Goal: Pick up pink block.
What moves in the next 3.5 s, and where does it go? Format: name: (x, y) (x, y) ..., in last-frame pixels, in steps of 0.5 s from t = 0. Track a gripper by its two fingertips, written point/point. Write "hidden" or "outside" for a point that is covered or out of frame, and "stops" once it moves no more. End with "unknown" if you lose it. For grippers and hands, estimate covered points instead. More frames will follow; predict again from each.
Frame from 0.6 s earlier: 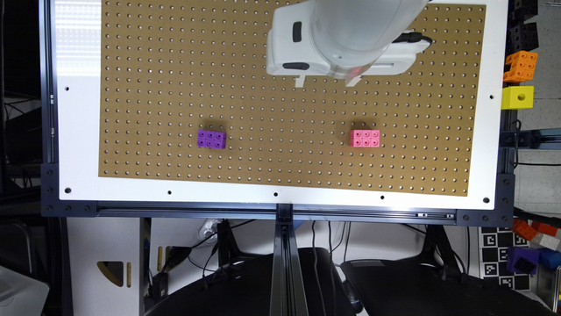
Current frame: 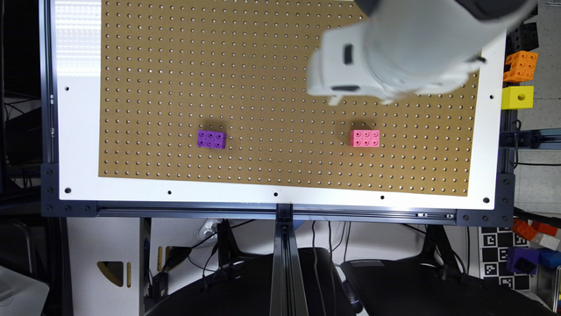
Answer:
white robot gripper: (332, 104)/(385, 103) (340, 115)/(391, 114) (347, 125)/(397, 125) (349, 133)/(397, 133) (346, 136)/(391, 136) (346, 138)/(390, 139) (344, 140)/(387, 141) (342, 141)/(384, 143)

